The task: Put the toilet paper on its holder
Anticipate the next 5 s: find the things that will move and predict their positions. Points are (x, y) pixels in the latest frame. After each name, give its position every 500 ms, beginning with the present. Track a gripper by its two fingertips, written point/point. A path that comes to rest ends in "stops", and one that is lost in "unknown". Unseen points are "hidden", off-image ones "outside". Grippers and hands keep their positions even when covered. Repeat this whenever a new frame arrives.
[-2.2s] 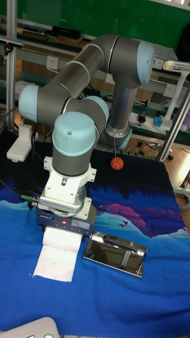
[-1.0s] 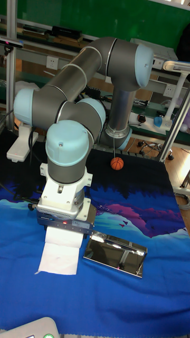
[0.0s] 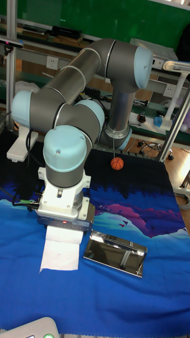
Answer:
white toilet paper roll: (64, 230) (64, 228) (64, 227) (63, 226) (62, 224) (62, 223) (63, 222) (61, 222) (60, 223) (60, 225) (59, 227)
robot gripper: (47, 230)/(83, 234) (47, 229)/(83, 232) (46, 228)/(82, 231) (45, 226)/(81, 229) (44, 225)/(80, 228) (45, 223)/(81, 227) (45, 220)/(81, 226) (43, 219)/(80, 225) (42, 218)/(80, 224) (41, 220)/(79, 226) (41, 224)/(79, 229)

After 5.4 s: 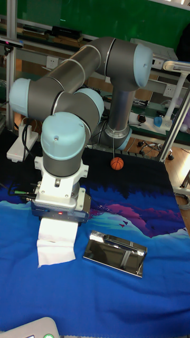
white toilet paper roll: (58, 229) (58, 230) (57, 232) (57, 232) (57, 232) (58, 231) (62, 226) (59, 226) (55, 226) (52, 226) (48, 234)
robot gripper: (40, 227)/(78, 231) (40, 228)/(77, 232) (39, 230)/(77, 234) (39, 231)/(76, 235) (39, 230)/(77, 234) (40, 228)/(77, 234) (44, 222)/(82, 229) (41, 220)/(80, 229) (37, 220)/(76, 229) (33, 219)/(73, 229) (30, 226)/(70, 237)

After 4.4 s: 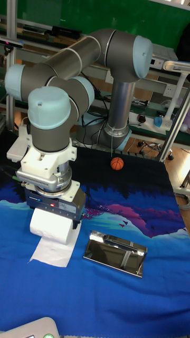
white toilet paper roll: (52, 226) (49, 233) (46, 239) (45, 241) (44, 242) (44, 243) (46, 242) (47, 241) (49, 241) (50, 240) (50, 239)
robot gripper: (33, 219)/(73, 229) (31, 225)/(71, 235) (28, 231)/(68, 242) (27, 233)/(67, 243) (26, 234)/(66, 245) (26, 235)/(66, 244) (27, 235)/(68, 243) (28, 235)/(70, 241) (30, 234)/(71, 240) (31, 234)/(72, 239) (31, 233)/(72, 238)

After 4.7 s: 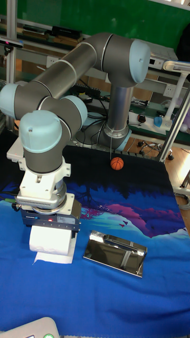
white toilet paper roll: (51, 239) (50, 239) (49, 239) (49, 238) (49, 238) (50, 239) (51, 241) (52, 242) (53, 243) (54, 244) (54, 249)
robot gripper: (31, 233)/(72, 239) (30, 233)/(72, 238) (30, 233)/(71, 238) (30, 232)/(71, 237) (30, 232)/(71, 237) (30, 233)/(72, 237) (31, 236)/(73, 238) (32, 237)/(74, 239) (33, 237)/(74, 240) (34, 238)/(75, 241) (34, 242)/(76, 245)

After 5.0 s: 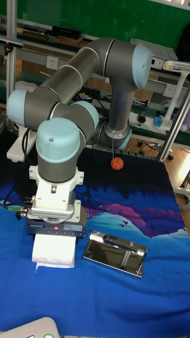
white toilet paper roll: (54, 249) (52, 248) (50, 246) (55, 242) (65, 241) (75, 244) (79, 244) (82, 243) (84, 240) (87, 237) (88, 237)
robot gripper: (34, 242)/(76, 245) (32, 240)/(74, 245) (30, 238)/(72, 246) (35, 233)/(77, 241) (45, 231)/(88, 240) (56, 234)/(98, 243) (60, 234)/(101, 243) (63, 233)/(103, 243) (66, 231)/(105, 240) (68, 228)/(107, 237) (70, 228)/(109, 237)

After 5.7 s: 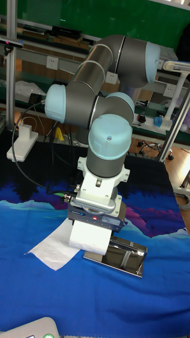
white toilet paper roll: (91, 236) (91, 237) (92, 238) (92, 239) (93, 239) (99, 239) (105, 240) (110, 240) (117, 241) (119, 241) (117, 240)
robot gripper: (72, 227)/(111, 237) (73, 228)/(112, 238) (74, 229)/(113, 239) (75, 229)/(114, 240) (75, 230)/(114, 241) (81, 229)/(120, 241) (87, 229)/(125, 241) (93, 230)/(131, 242) (99, 232)/(137, 243) (101, 232)/(139, 243) (100, 230)/(138, 242)

